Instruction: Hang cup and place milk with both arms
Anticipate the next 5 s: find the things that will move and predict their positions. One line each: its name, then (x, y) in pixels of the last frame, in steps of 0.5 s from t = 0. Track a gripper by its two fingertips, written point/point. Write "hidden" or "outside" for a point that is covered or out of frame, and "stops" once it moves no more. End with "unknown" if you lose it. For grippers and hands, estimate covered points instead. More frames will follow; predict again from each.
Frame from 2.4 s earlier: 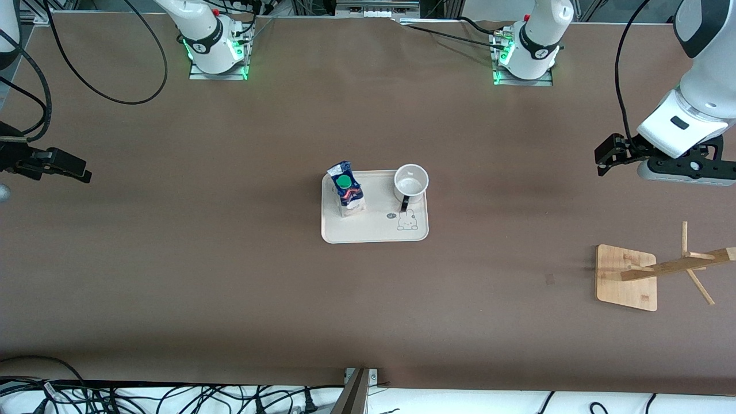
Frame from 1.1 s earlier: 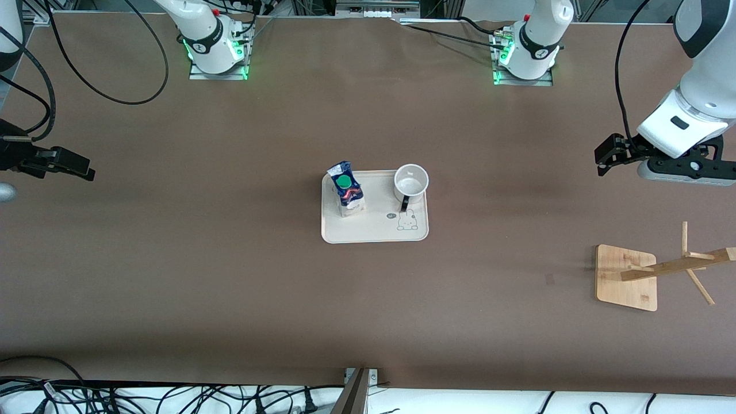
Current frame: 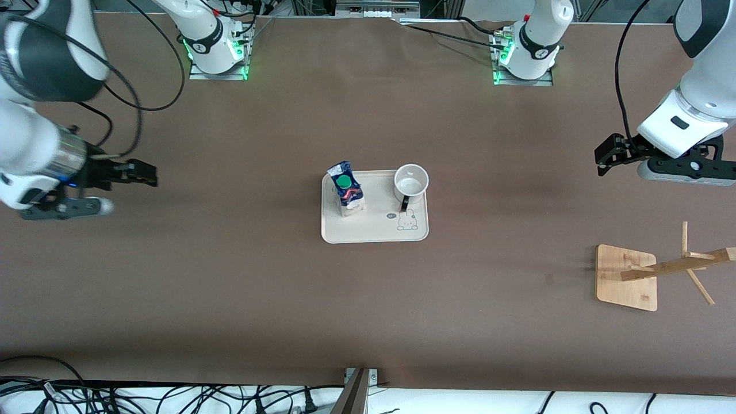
robot's right gripper: (111, 186)/(153, 183) (178, 208)/(215, 202) (240, 207)/(276, 202) (266, 201)/(302, 193) (289, 191)/(324, 183) (310, 182)/(344, 173) (316, 178)/(350, 170) (331, 178)/(364, 169) (325, 185)/(357, 176) (325, 189)/(349, 182) (328, 189)/(345, 184)

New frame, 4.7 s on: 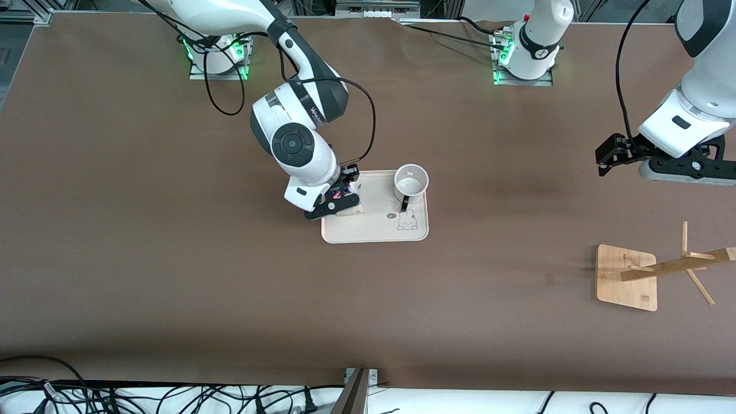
blue and white milk carton: (346, 189) (346, 189) (345, 187) (340, 184) (259, 174) (170, 177) (142, 181) (150, 186) (168, 198) (181, 199) (184, 199)
white smiley mug: (411, 184) (411, 184) (411, 184) (411, 184) (411, 184) (411, 184) (411, 184) (411, 184) (415, 185) (420, 191) (498, 220)
robot's left gripper: (602, 172)/(651, 176) (602, 172)/(651, 176) (601, 166)/(649, 170) (601, 165)/(649, 169) (571, 152)/(613, 161) (480, 159)/(513, 176) (405, 164)/(437, 174) (393, 174)/(412, 179) (396, 180)/(406, 183) (400, 186)/(402, 186) (473, 211)/(476, 211)
robot's right gripper: (328, 189)/(346, 184) (330, 189)/(345, 184) (331, 188)/(346, 184) (333, 174)/(347, 169) (247, 157)/(264, 154) (140, 173)/(158, 173) (117, 177)/(134, 178) (131, 181)/(147, 182) (150, 197)/(165, 198) (168, 198)/(182, 198) (162, 196)/(187, 198)

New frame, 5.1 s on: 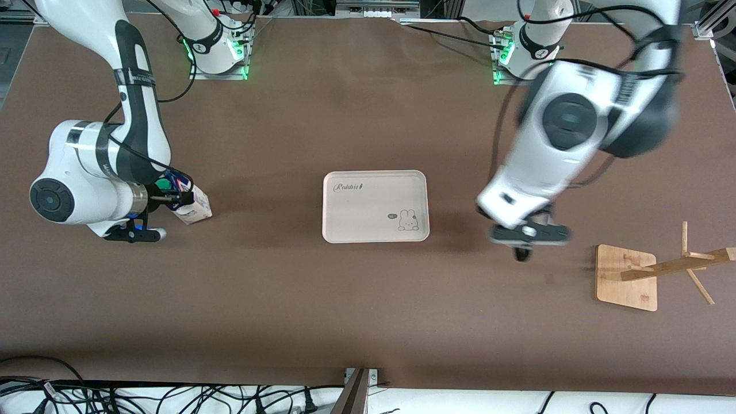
white smiley mug: (517, 227) (603, 244) (656, 242) (676, 234) (688, 249) (692, 281) (673, 257) (674, 253) (673, 257) (674, 265) (674, 263)
robot's left gripper: (499, 219)/(501, 219) (588, 235)/(591, 234) (648, 237)/(651, 236) (660, 230)/(663, 230) (668, 225)/(671, 225) (652, 221)/(674, 219) (635, 209)/(678, 208) (629, 172)/(677, 174) (615, 160)/(661, 162) stops
robot's right gripper: (158, 195)/(189, 196) (137, 179)/(172, 181) (104, 169)/(143, 171) (62, 174)/(107, 173) (11, 174)/(62, 173) (17, 171)/(67, 162) (15, 171)/(66, 162) (30, 161)/(77, 165) (31, 159)/(76, 168) (40, 155)/(85, 162) (36, 153)/(80, 161)

